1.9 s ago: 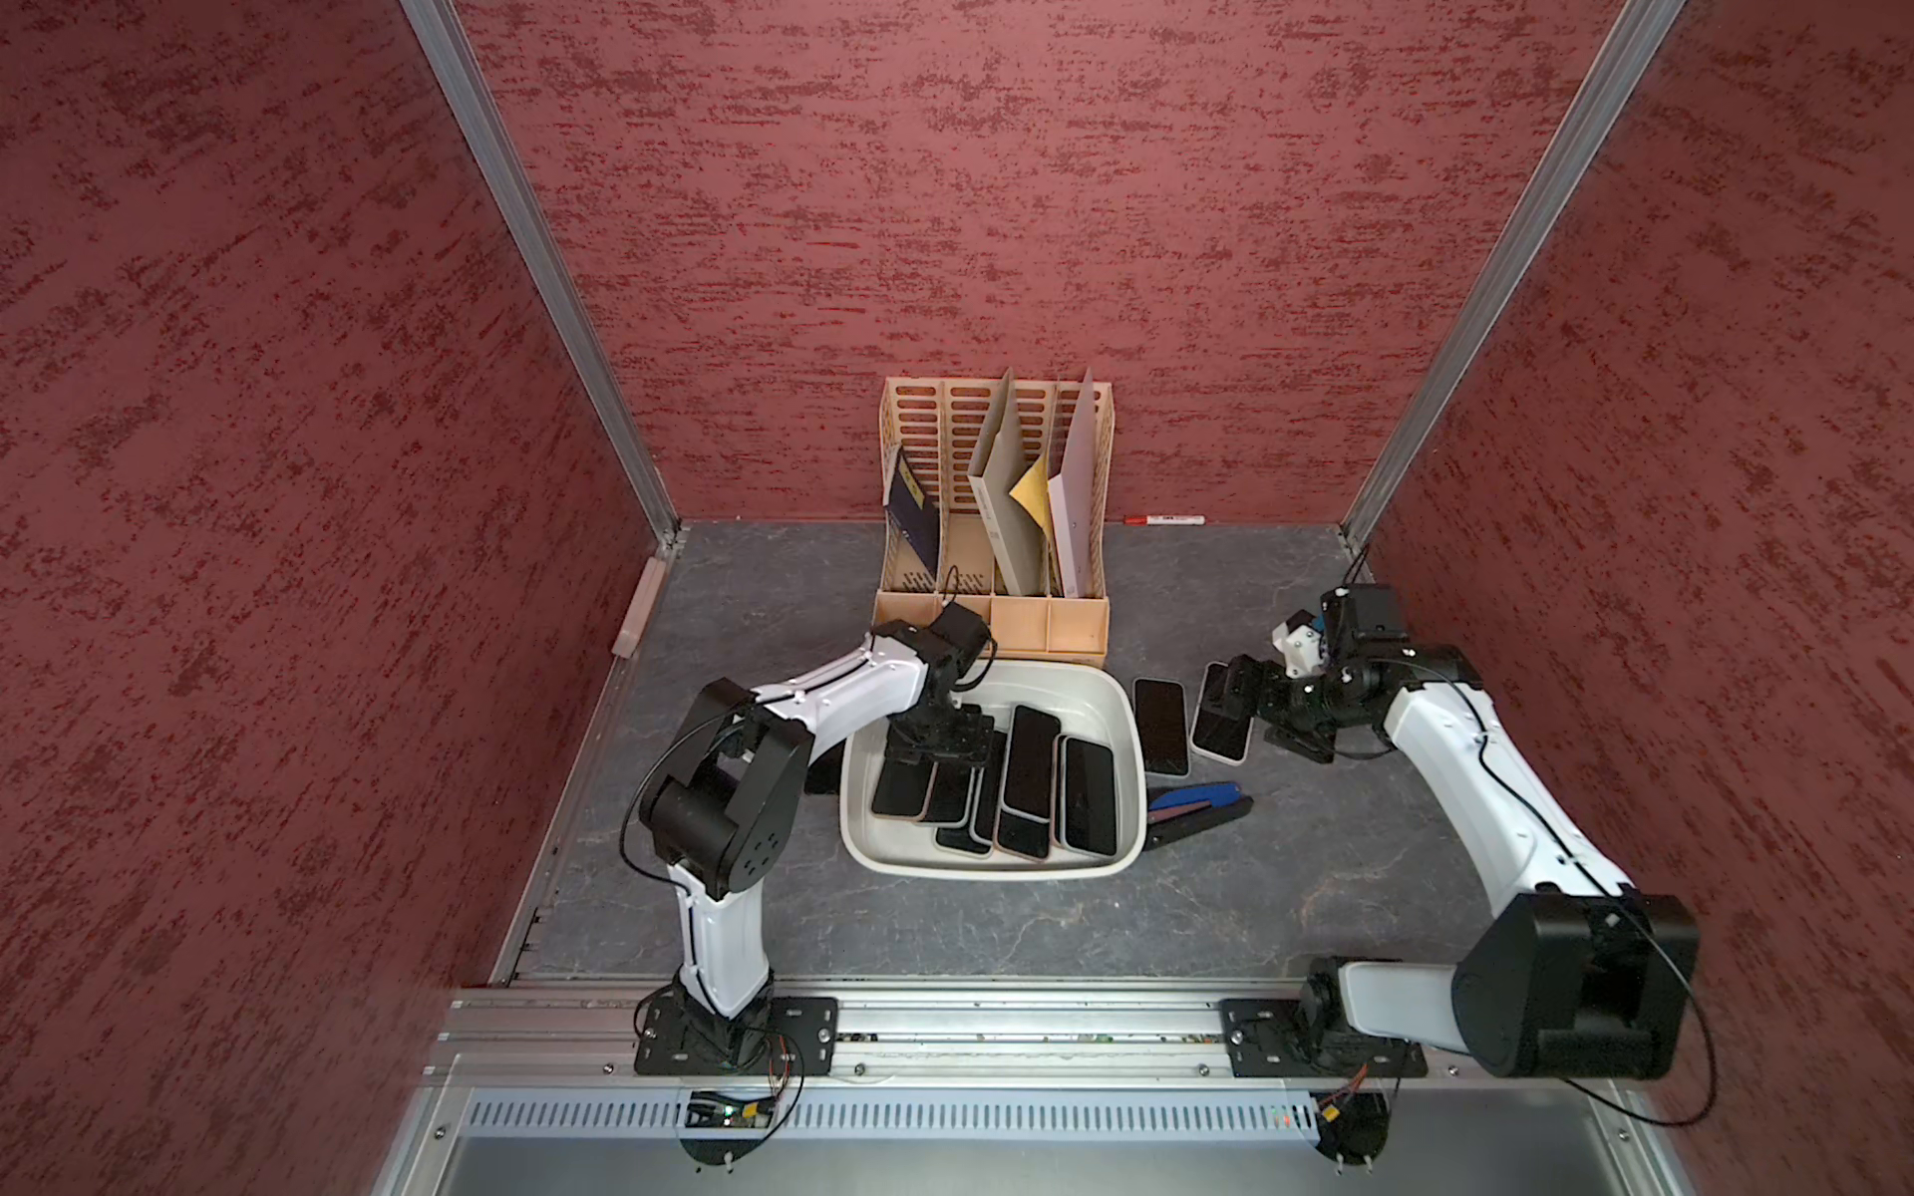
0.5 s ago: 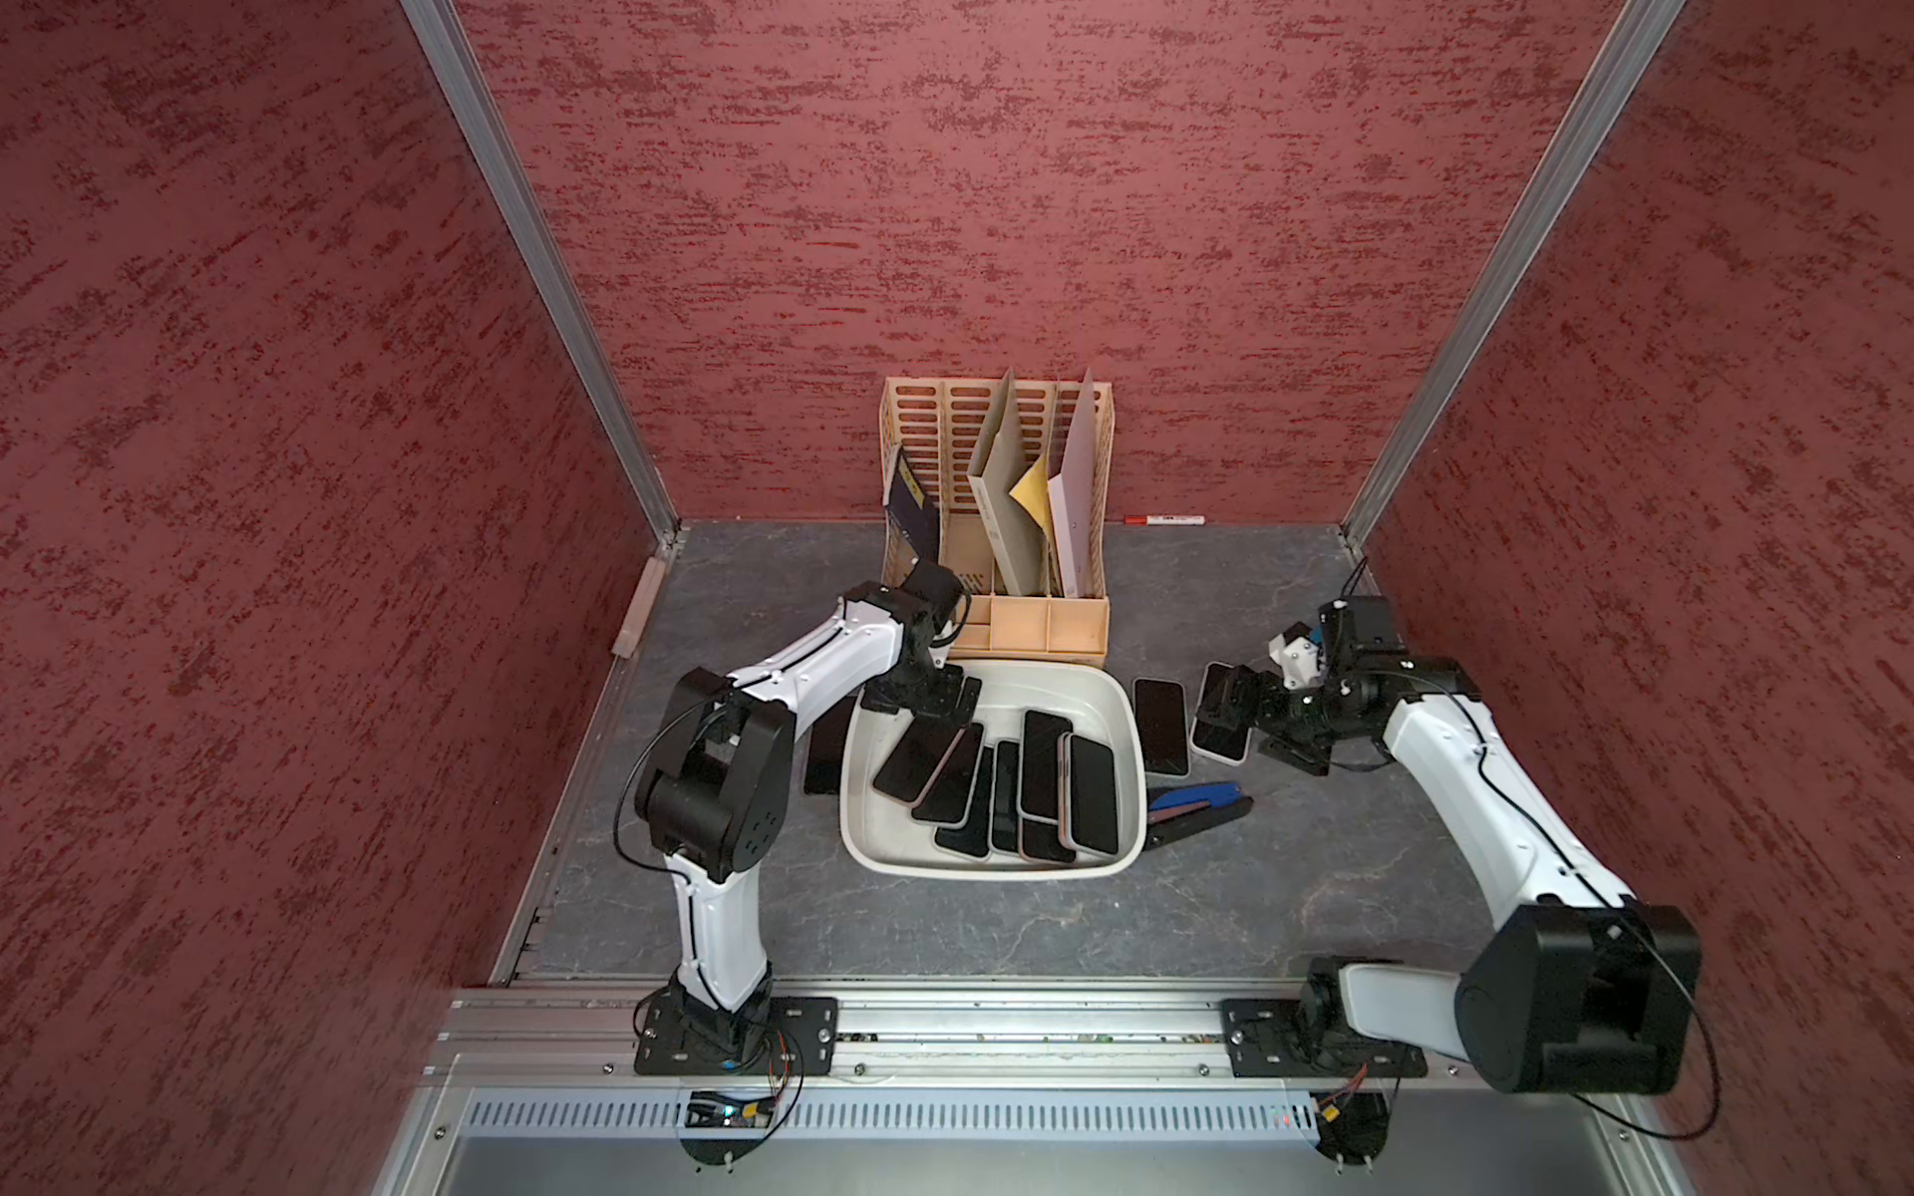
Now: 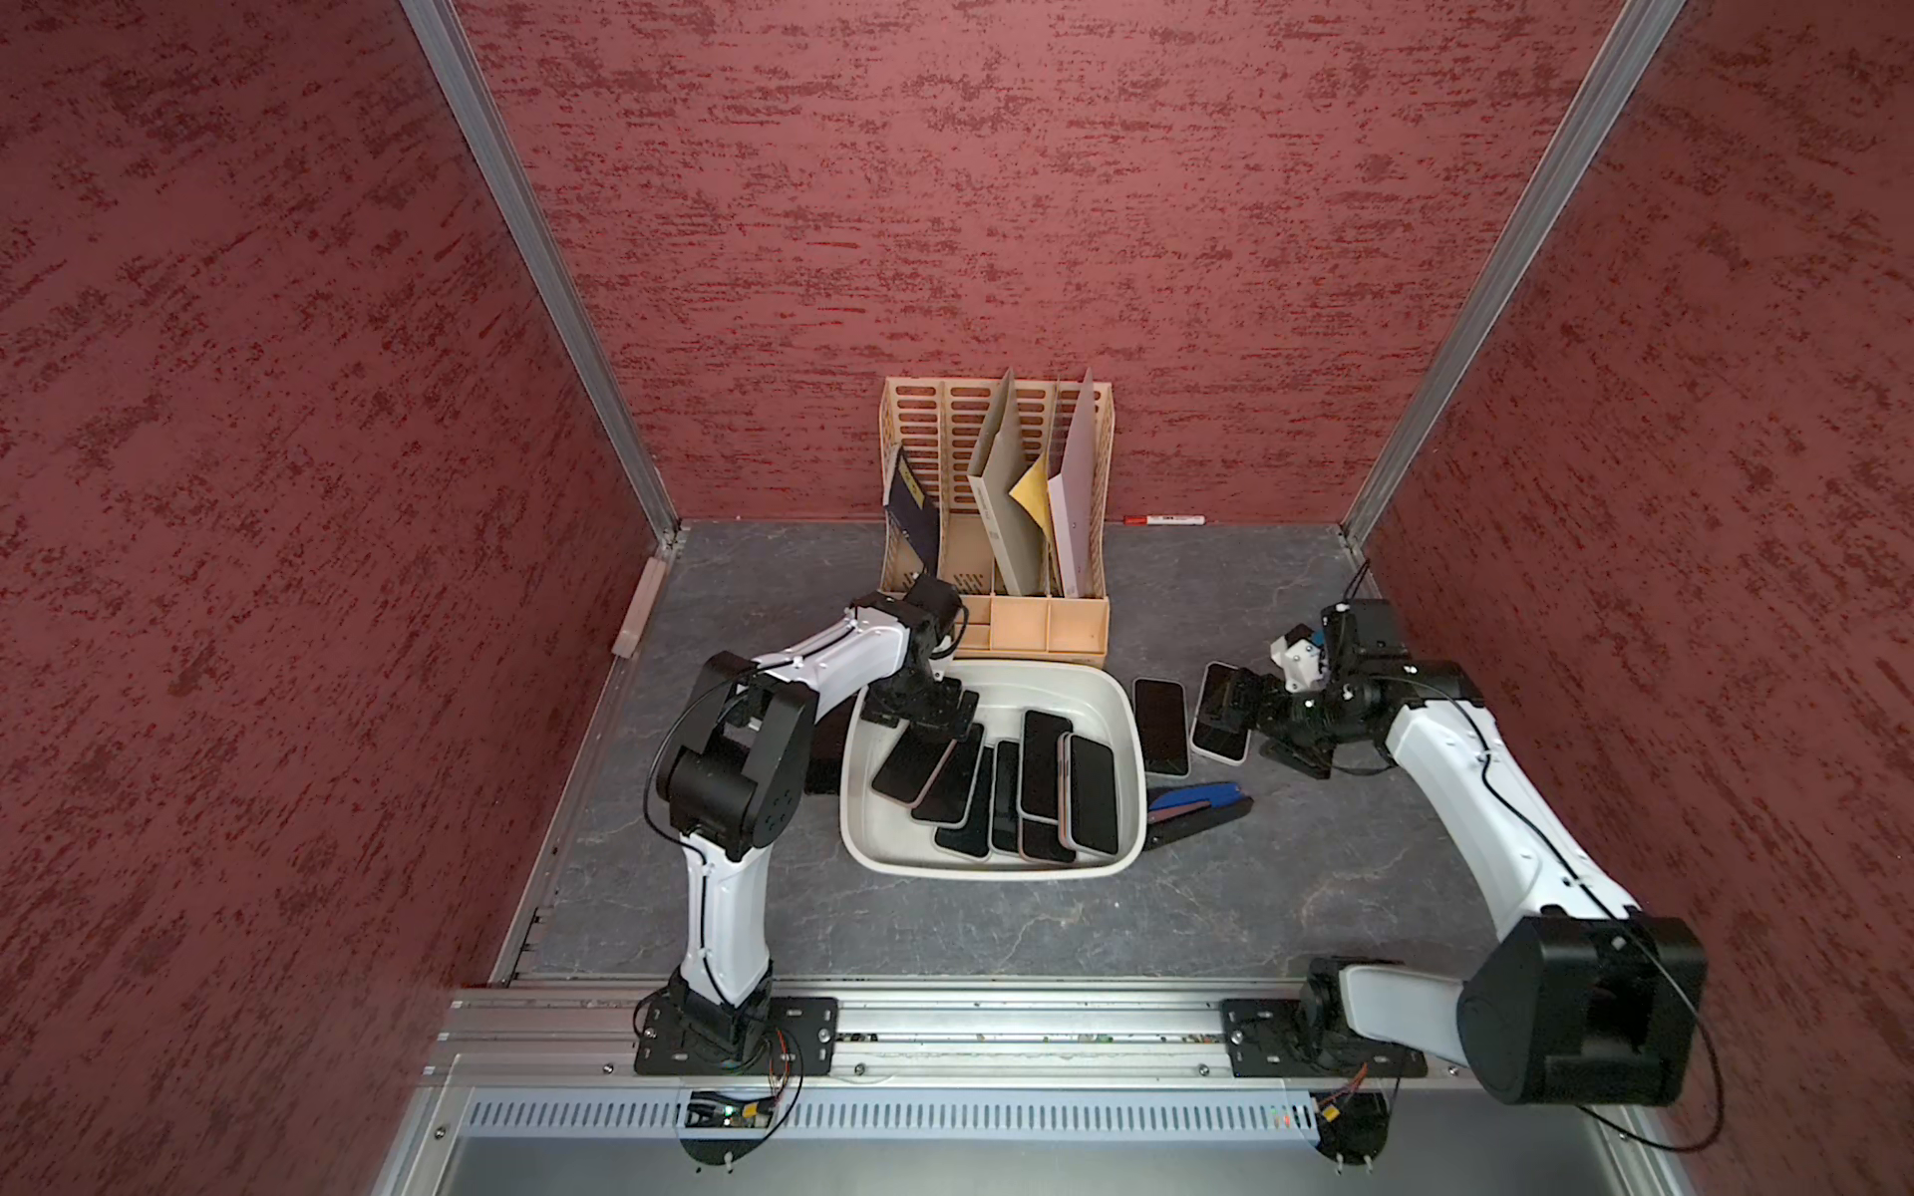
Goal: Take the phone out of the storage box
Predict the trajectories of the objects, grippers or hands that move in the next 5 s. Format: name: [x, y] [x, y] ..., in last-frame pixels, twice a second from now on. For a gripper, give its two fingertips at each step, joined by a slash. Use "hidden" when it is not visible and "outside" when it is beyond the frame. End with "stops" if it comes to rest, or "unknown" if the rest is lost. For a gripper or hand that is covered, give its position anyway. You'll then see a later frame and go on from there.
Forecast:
black phone with pink edge: [912, 756] [912, 756] [912, 756] [927, 773] [942, 789] [946, 803] [938, 804] stops
robot's left gripper: [897, 723]/[962, 737] [907, 732]/[964, 742] [907, 737]/[961, 748] [929, 744]/[982, 747] [946, 771]/[1000, 773] [942, 783]/[997, 788] [933, 780]/[981, 783] [916, 748]/[961, 731] [893, 767]/[961, 767] [899, 781]/[967, 787] [912, 783]/[965, 788]
robot's right gripper: [1201, 716]/[1261, 750] [1200, 730]/[1260, 766] [1200, 730]/[1259, 767] [1201, 727]/[1261, 764] [1201, 725]/[1261, 762] [1201, 724]/[1261, 761] [1203, 698]/[1262, 735] [1090, 696]/[1142, 718] [1057, 717]/[1111, 734] stops

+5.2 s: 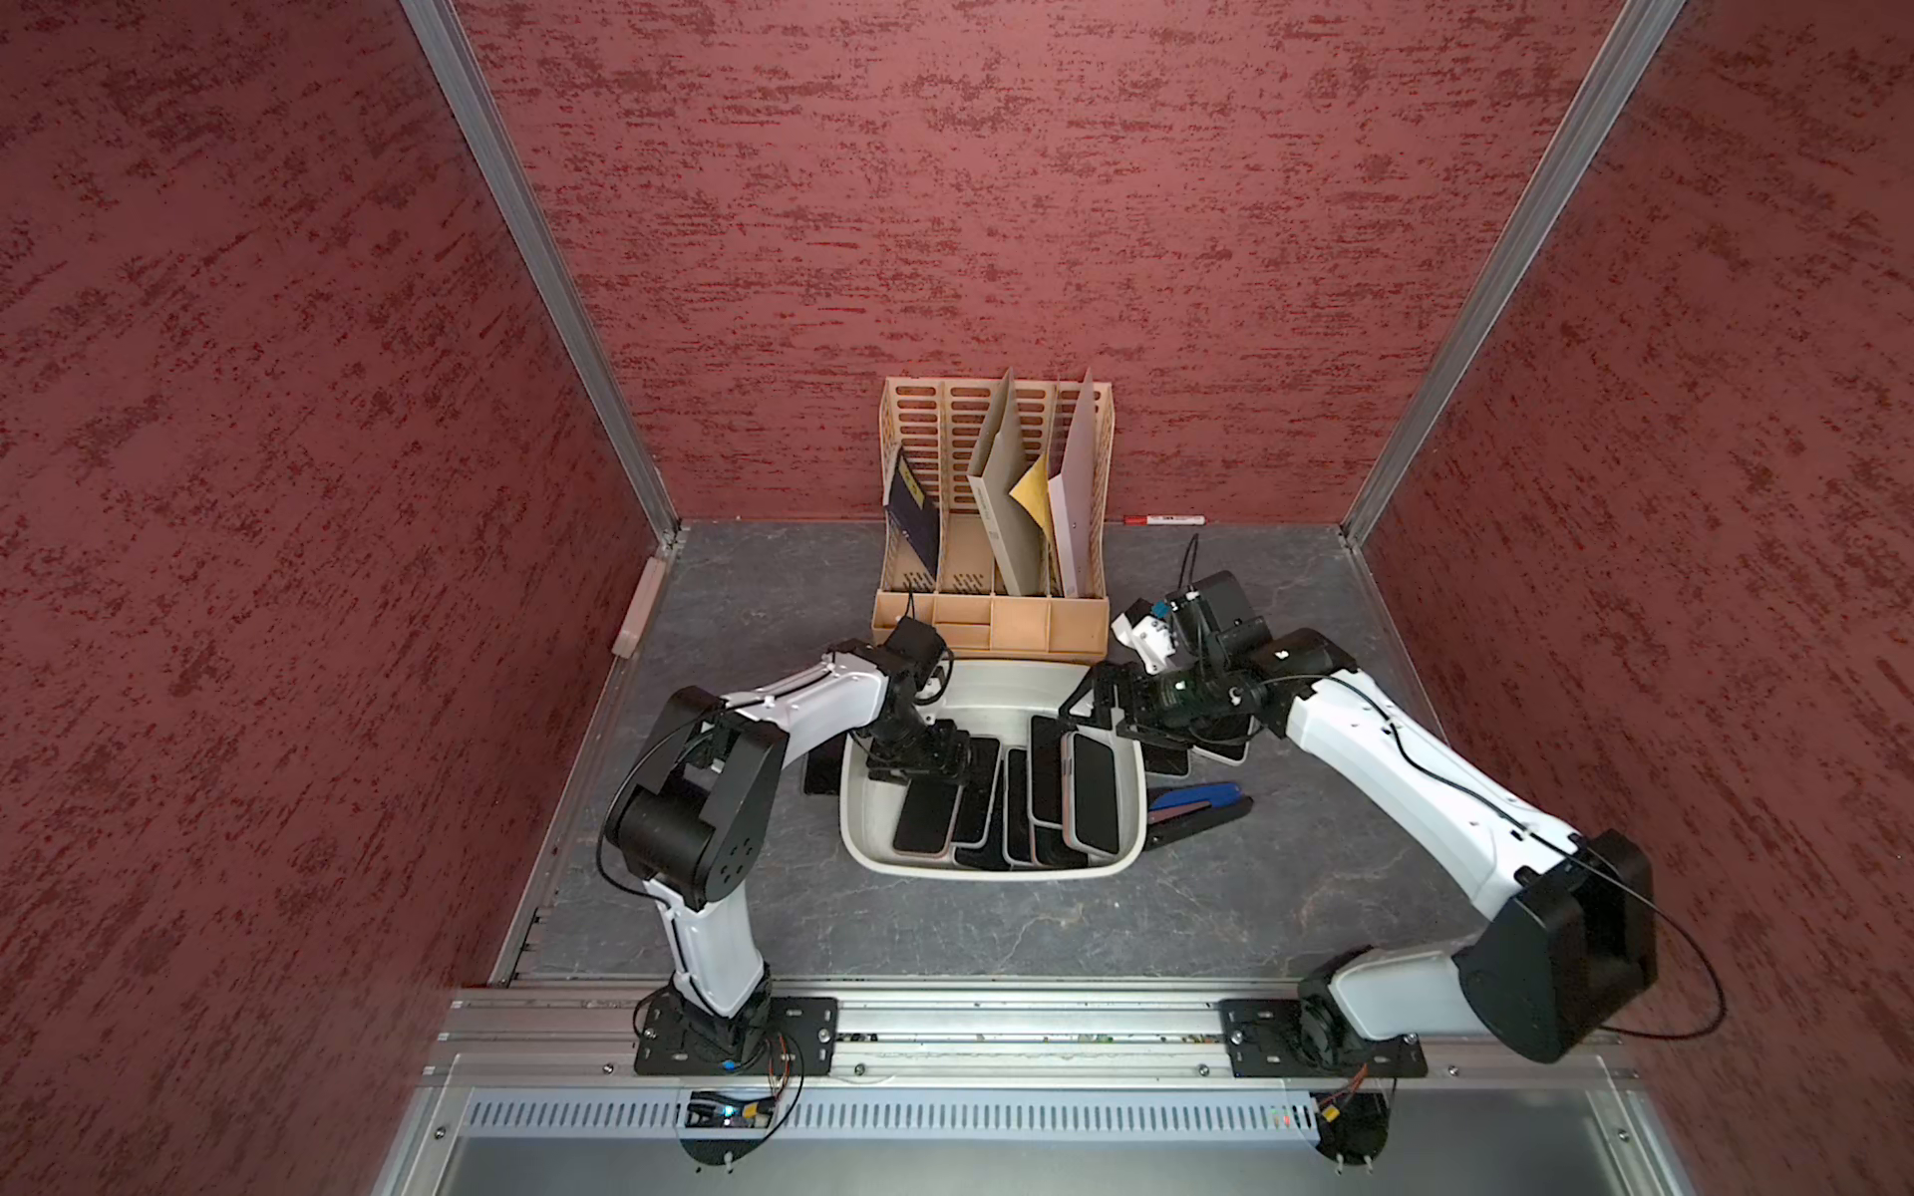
black phone with pink edge: [930, 801] [963, 756] [996, 712] [1014, 716] [1032, 721] [1160, 646] [1274, 715] [1279, 715] [1266, 695] stops
robot's left gripper: [913, 782]/[965, 782] [929, 744]/[975, 724] [974, 695]/[1018, 671] [998, 702]/[1043, 679] [1002, 697]/[1059, 666] [966, 657]/[1020, 630] [975, 716]/[1037, 707] [962, 740]/[1025, 733] [960, 729]/[1023, 726] [955, 733]/[1019, 735] [958, 714]/[1022, 718]
robot's right gripper: [1061, 714]/[1117, 731] [1040, 713]/[1094, 728] [1003, 728]/[1055, 735] [1010, 723]/[1039, 727] [1028, 723]/[1034, 724] [1155, 657]/[1162, 660] [1275, 705]/[1281, 710] [1283, 706]/[1290, 710] [1262, 689]/[1268, 693] [1253, 686]/[1260, 692] [1239, 694]/[1285, 730]

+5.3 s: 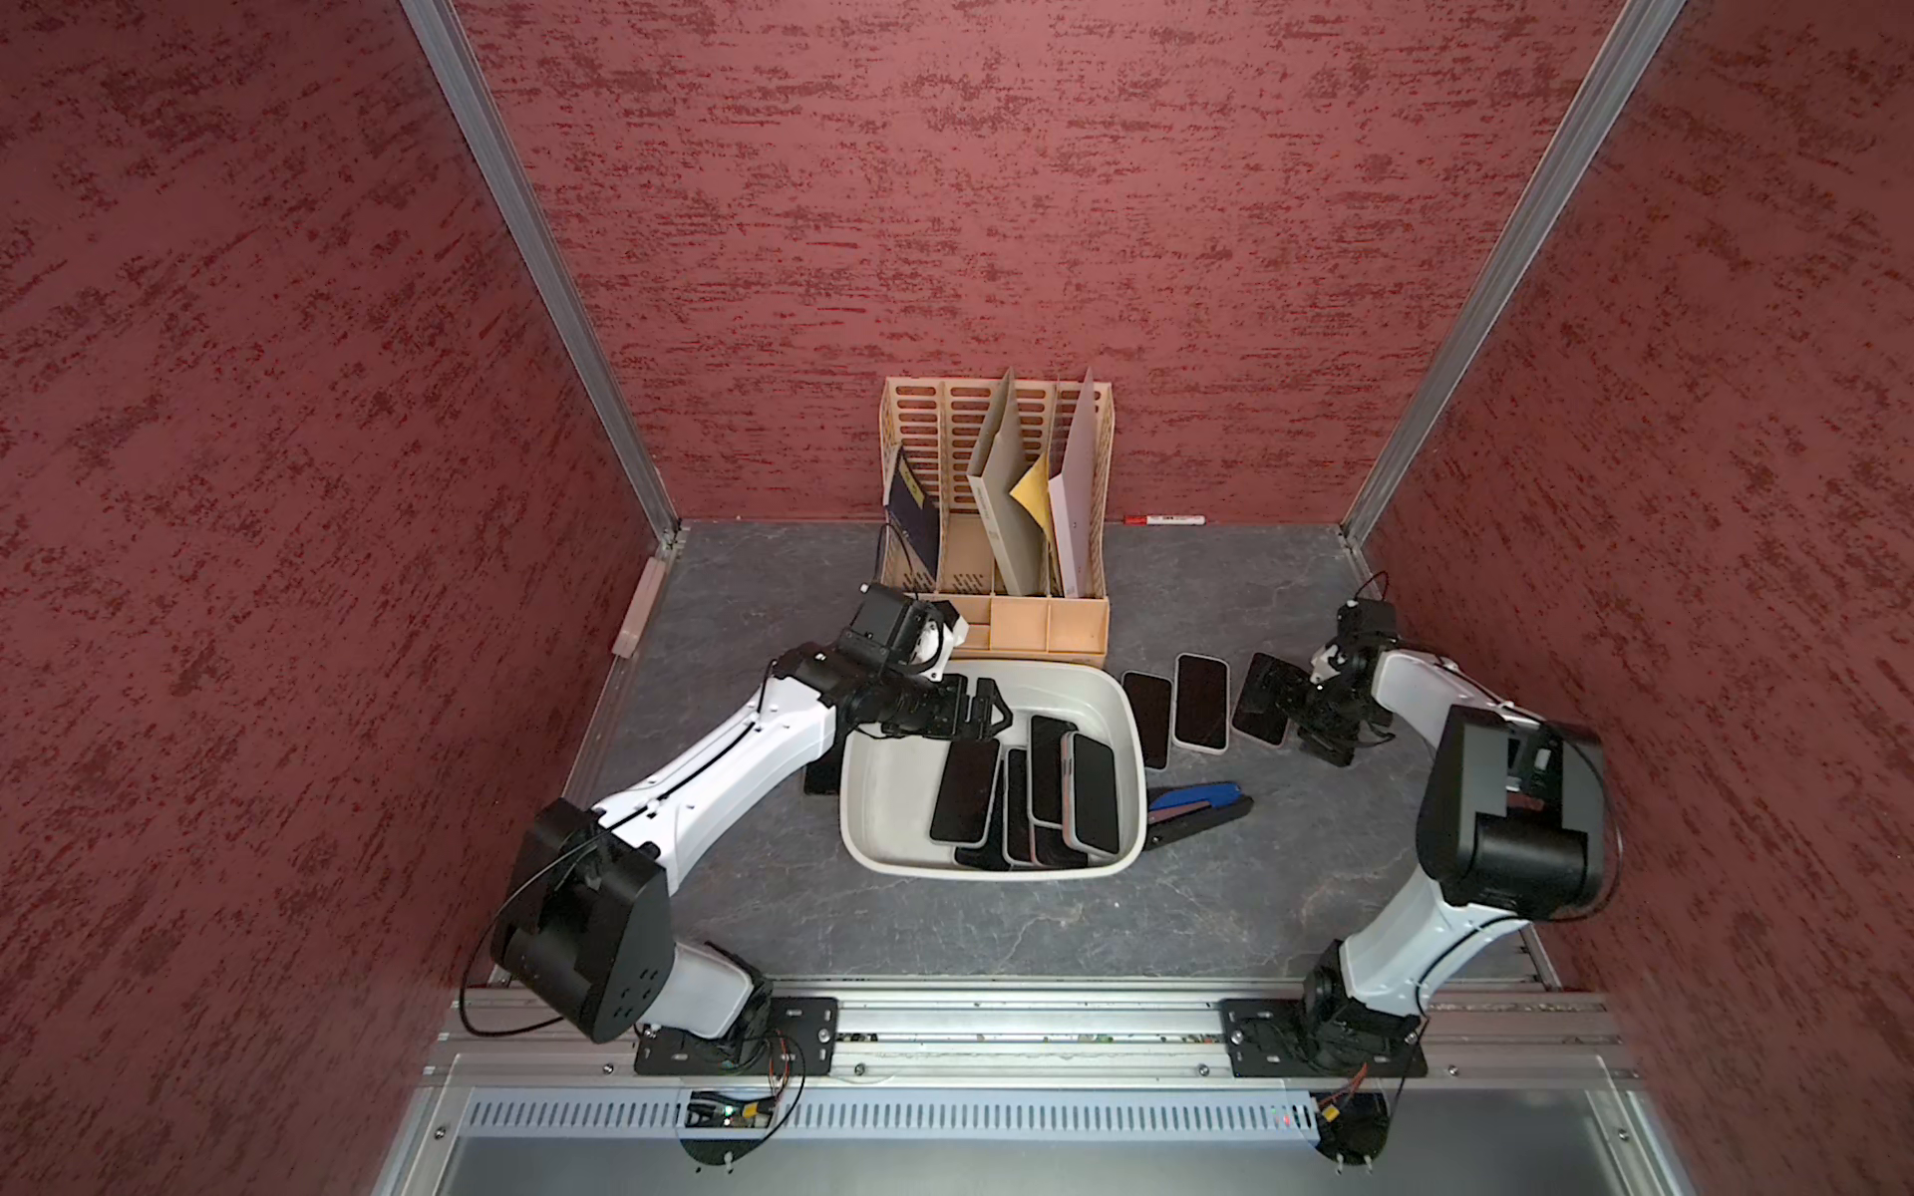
black phone with pale edge: [963, 789] [963, 789] [963, 789] [962, 789] [959, 789] [957, 786] [957, 770] [982, 741] [1011, 716] [1063, 682] [1174, 661]
robot's left gripper: [946, 719]/[1010, 721] [950, 731]/[1016, 735] [941, 772]/[1012, 781] [931, 788]/[997, 798] [933, 787]/[995, 797] [936, 789]/[991, 796] [932, 784]/[981, 765] [954, 738]/[999, 711] [998, 711]/[1045, 685] [1004, 698]/[1061, 665] [983, 682]/[1043, 662]
robot's right gripper: [1248, 705]/[1305, 746] [1267, 682]/[1326, 726] [1234, 669]/[1286, 712] [1213, 672]/[1263, 713] [1200, 678]/[1250, 717] [1198, 678]/[1248, 718] [1150, 677]/[1197, 713] [1038, 725]/[1086, 742] [1017, 721]/[1050, 730] [1030, 722]/[1036, 723] [1224, 654]/[1230, 658]

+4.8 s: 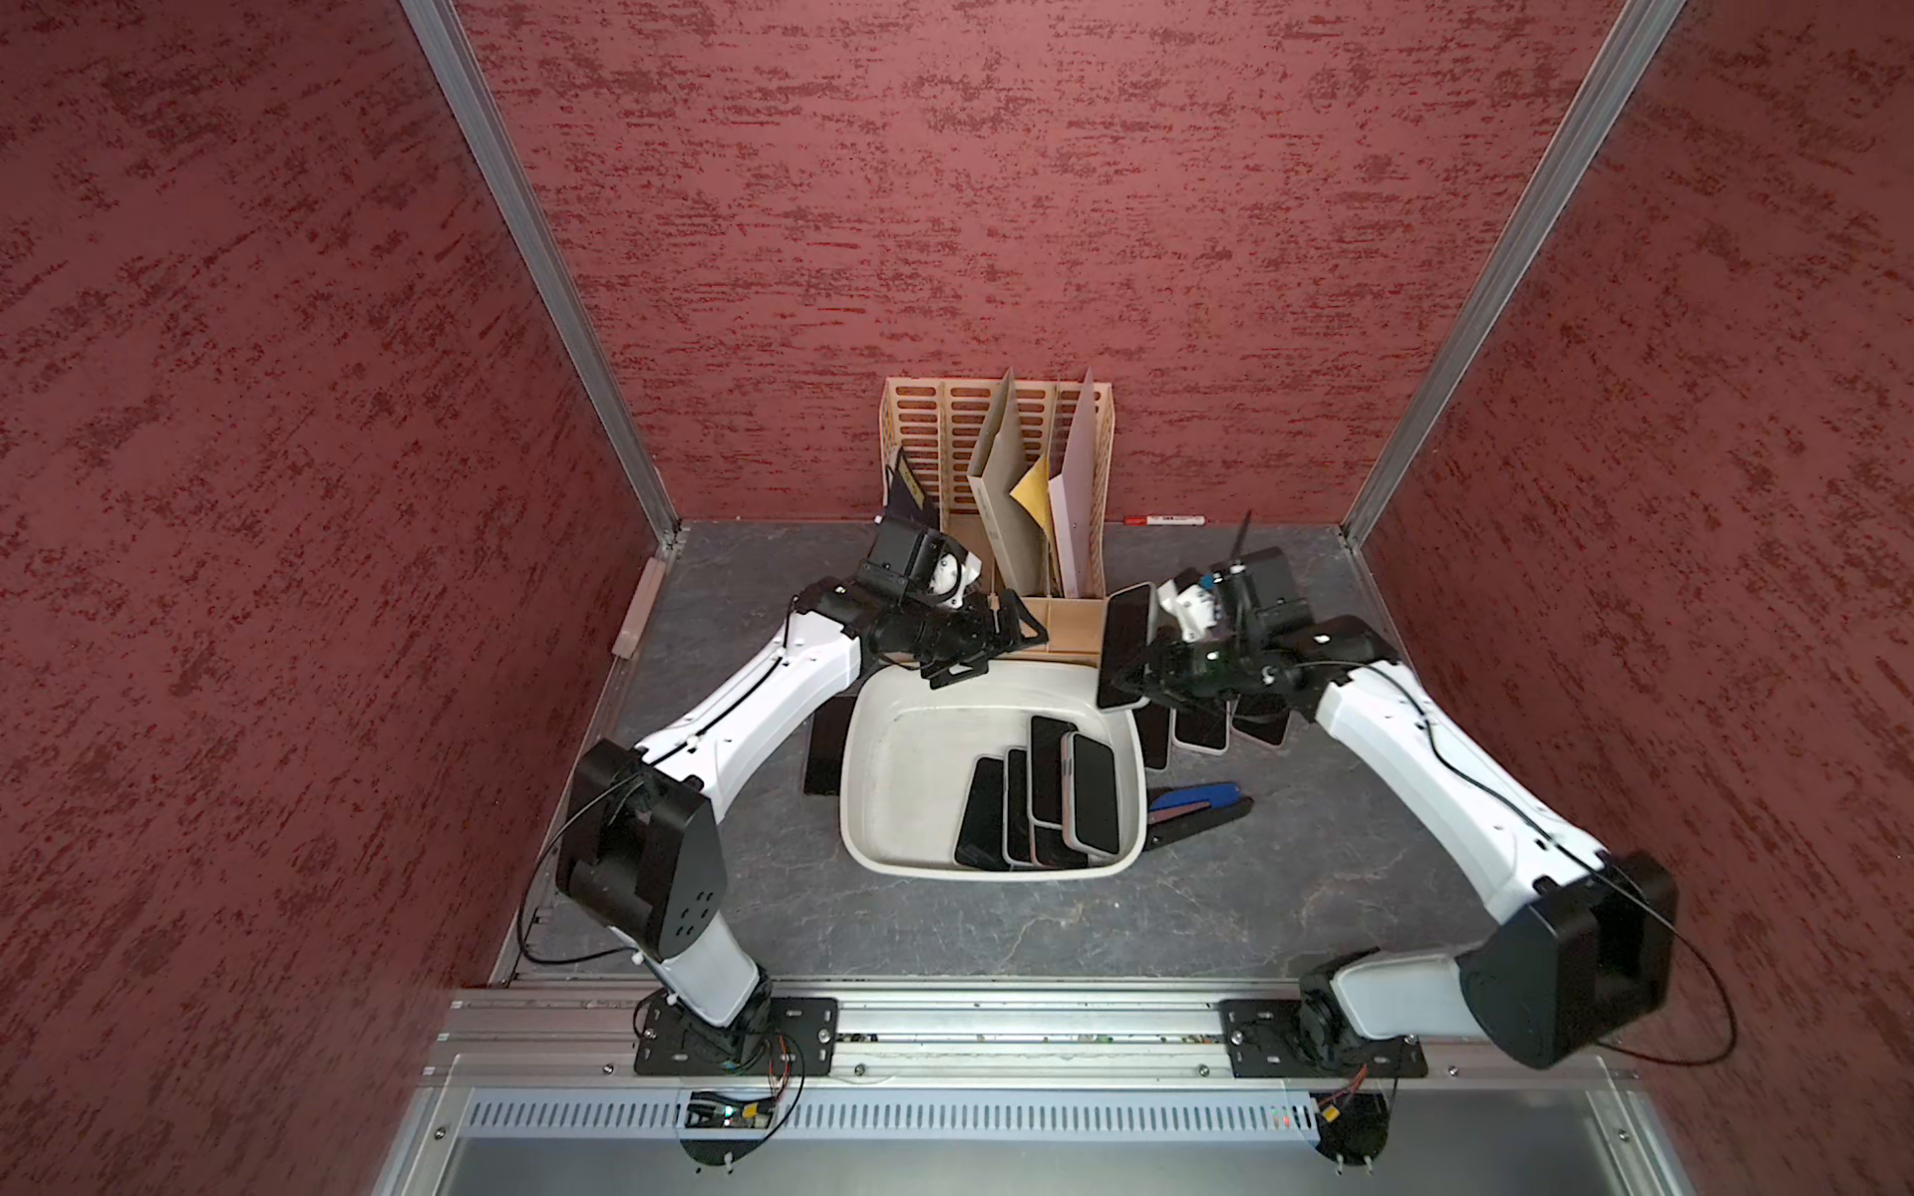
black phone with pale edge: [1124, 646] [1249, 685] [1310, 701] [1315, 695] [1308, 679] [1299, 681] [1301, 692] stops
robot's left gripper: [989, 667]/[1046, 638] [988, 737]/[1051, 732] [965, 745]/[1029, 748] [966, 739]/[1029, 744] [968, 734]/[1030, 737] [957, 735]/[1022, 737] [937, 738]/[1006, 744] [1009, 775]/[1070, 774] [1067, 786]/[1106, 780] [1068, 803]/[1107, 797] [1070, 805]/[1110, 800]
robot's right gripper: [1118, 680]/[1124, 683] [1290, 700]/[1295, 705] [1314, 722]/[1321, 726] [1308, 708]/[1315, 712] [1293, 701]/[1299, 705] [1287, 701]/[1293, 706] [1283, 697]/[1326, 738] [1288, 676]/[1342, 723] [1239, 682]/[1294, 723] [1236, 684]/[1289, 725] [1233, 698]/[1287, 739]

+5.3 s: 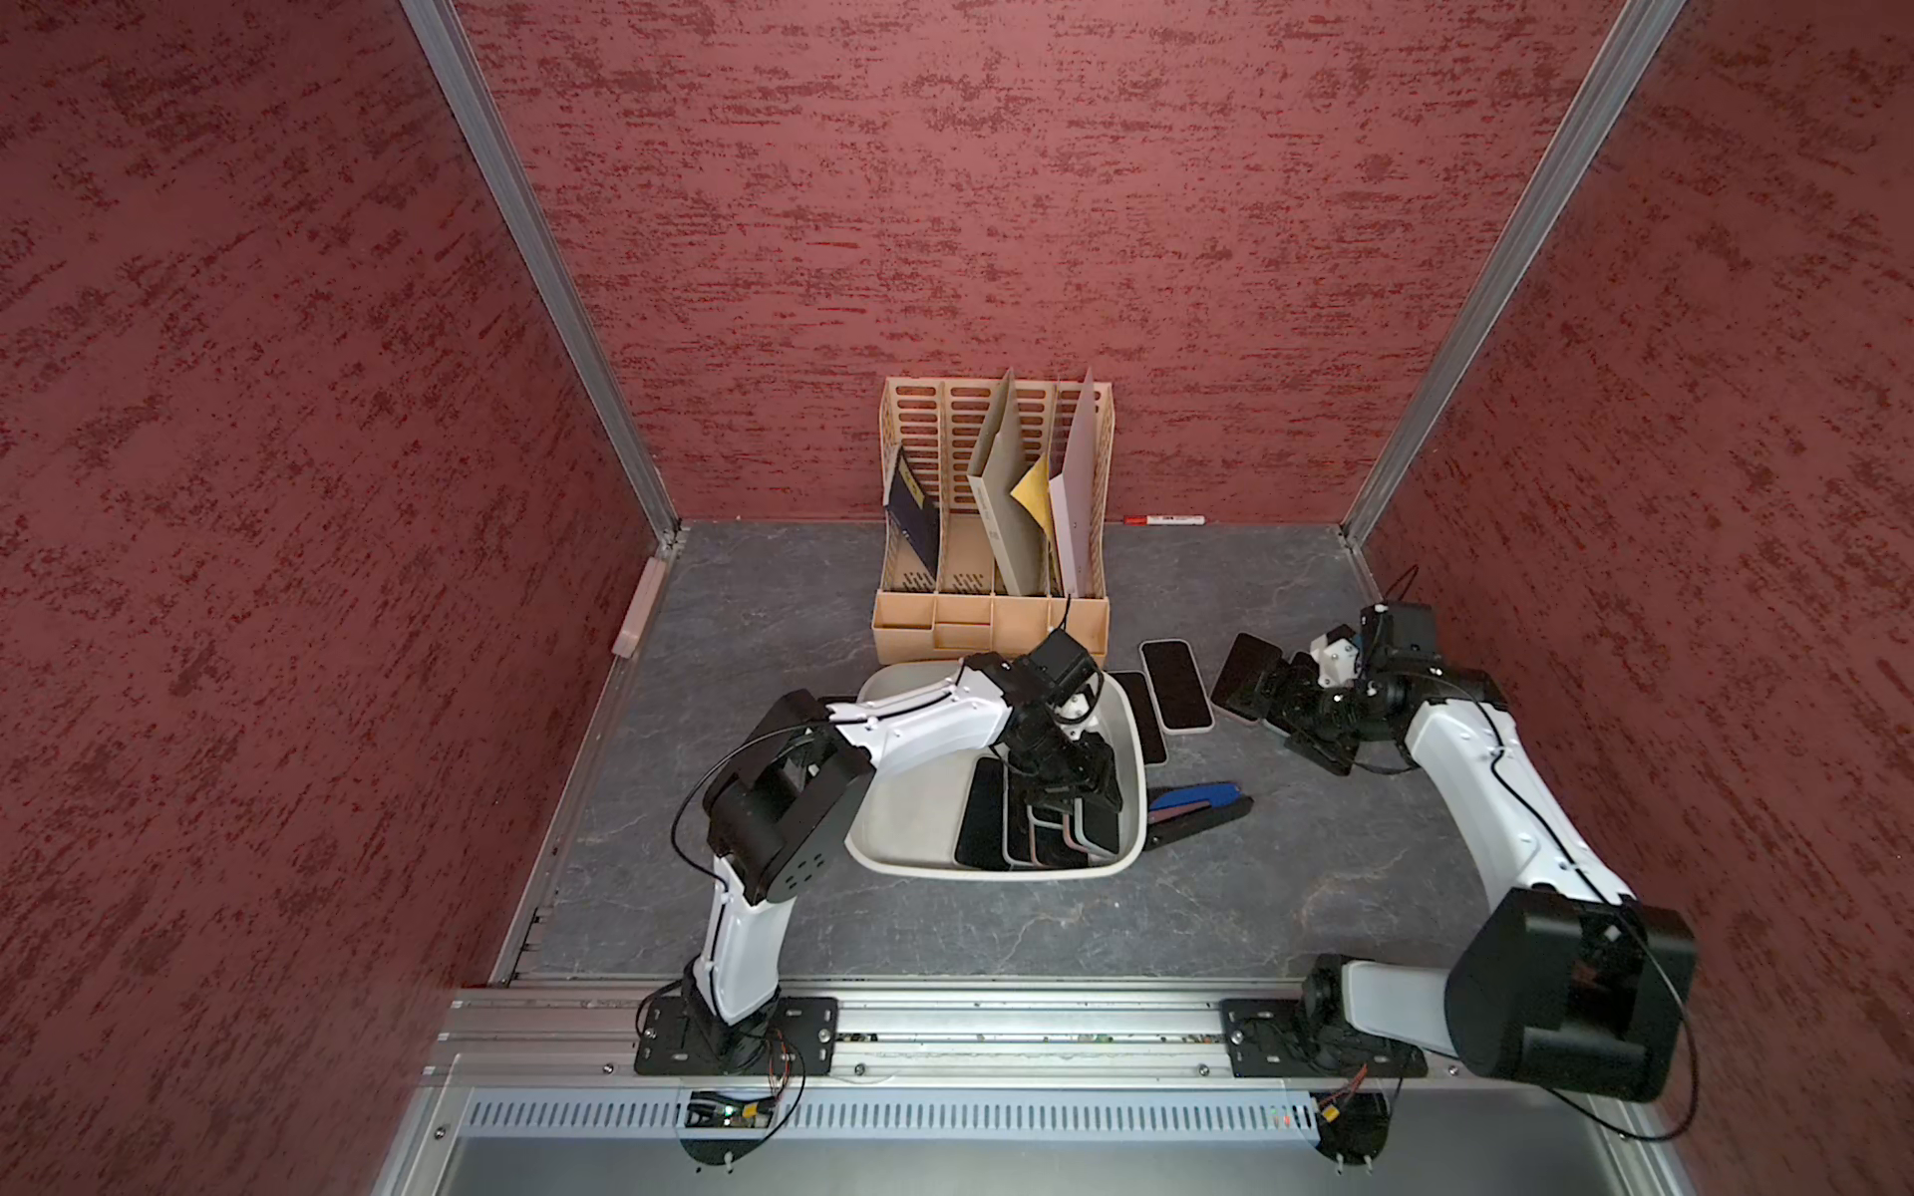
black phone with pale edge: [1097, 795] [1100, 793] [1092, 789] [1096, 702] [1117, 685] [1132, 685] [1229, 656] [1332, 742] [1352, 761] [1350, 742] [1349, 738]
robot's left gripper: [1080, 811]/[1120, 808] [1090, 813]/[1117, 811] [1089, 808]/[1098, 807] [1090, 709]/[1095, 704] [1128, 699]/[1130, 694] [1135, 709]/[1138, 702] [1071, 700]/[1103, 673] [945, 709]/[1006, 723] [914, 707]/[977, 729] [915, 705]/[979, 719] [959, 713]/[1025, 728]
robot's right gripper: [1233, 700]/[1286, 742] [1231, 700]/[1284, 742] [1219, 688]/[1267, 730] [1142, 634]/[1159, 670] [1132, 632]/[1142, 661] [1132, 641]/[1133, 645] [1210, 614]/[1212, 619] [1375, 716]/[1380, 723] [1380, 746]/[1386, 752] [1371, 697]/[1384, 715] [1371, 697]/[1412, 749]

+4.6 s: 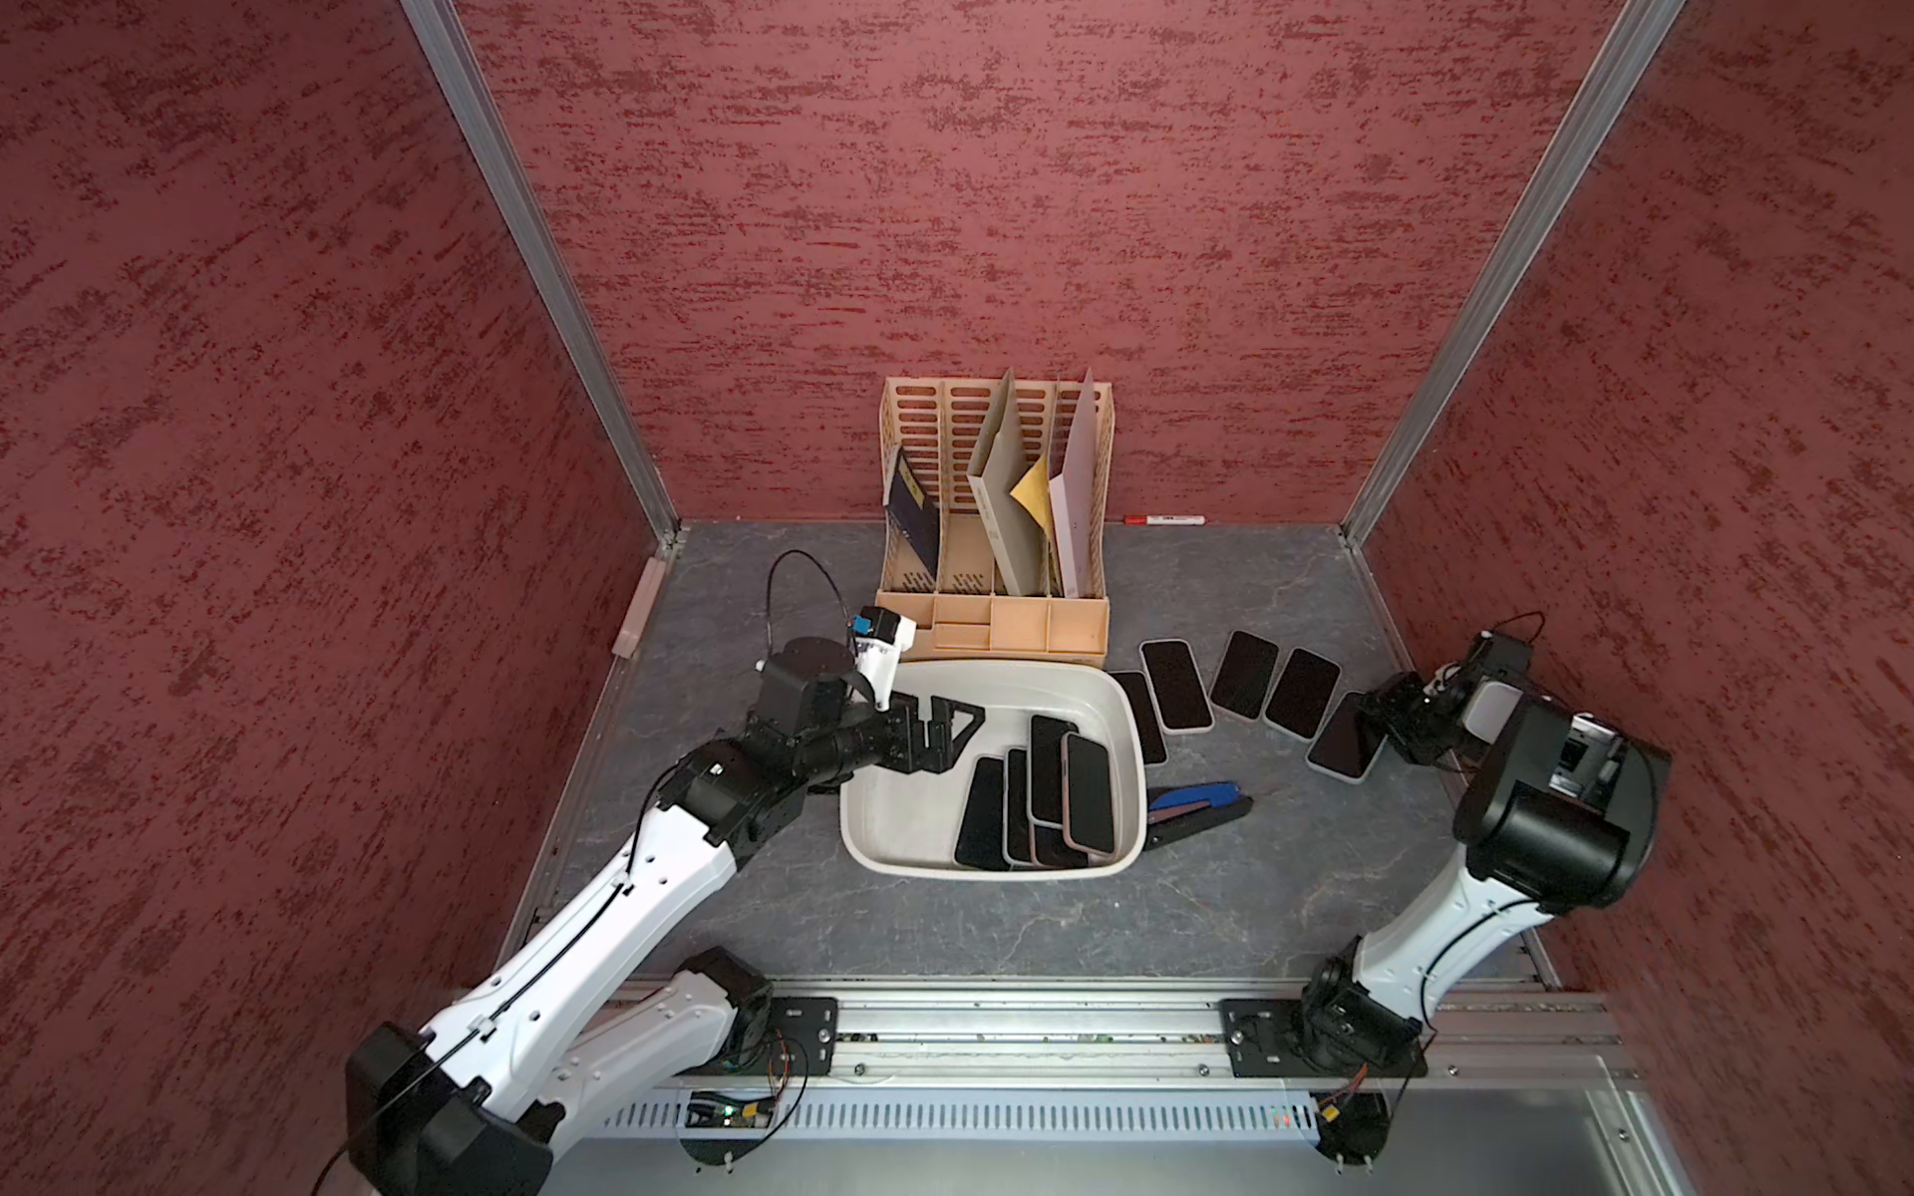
black phone with pink edge: [1088, 792] [1088, 792] [1088, 792] [1092, 795] [1095, 795] [1092, 789] [1068, 745] [1038, 717] [1064, 702] [1091, 687] [1113, 677]
robot's left gripper: [918, 703]/[982, 714] [992, 723]/[1051, 734] [1054, 766]/[1108, 761] [1056, 799]/[1113, 800] [1071, 812]/[1108, 814] [1088, 807]/[1096, 806] [1066, 762]/[1075, 760] [911, 742]/[918, 738] [1035, 722]/[1040, 719] [1092, 708]/[1096, 705] [1098, 703]/[1108, 693]
robot's right gripper: [1364, 698]/[1386, 731] [1383, 688]/[1427, 743] [1288, 657]/[1334, 705] [1250, 650]/[1296, 695] [1239, 651]/[1286, 695] [1226, 649]/[1272, 691] [1203, 640]/[1241, 680] [1120, 656]/[1155, 691] [1080, 677]/[1100, 711] [1080, 661]/[1084, 685] [1084, 659]/[1084, 664]

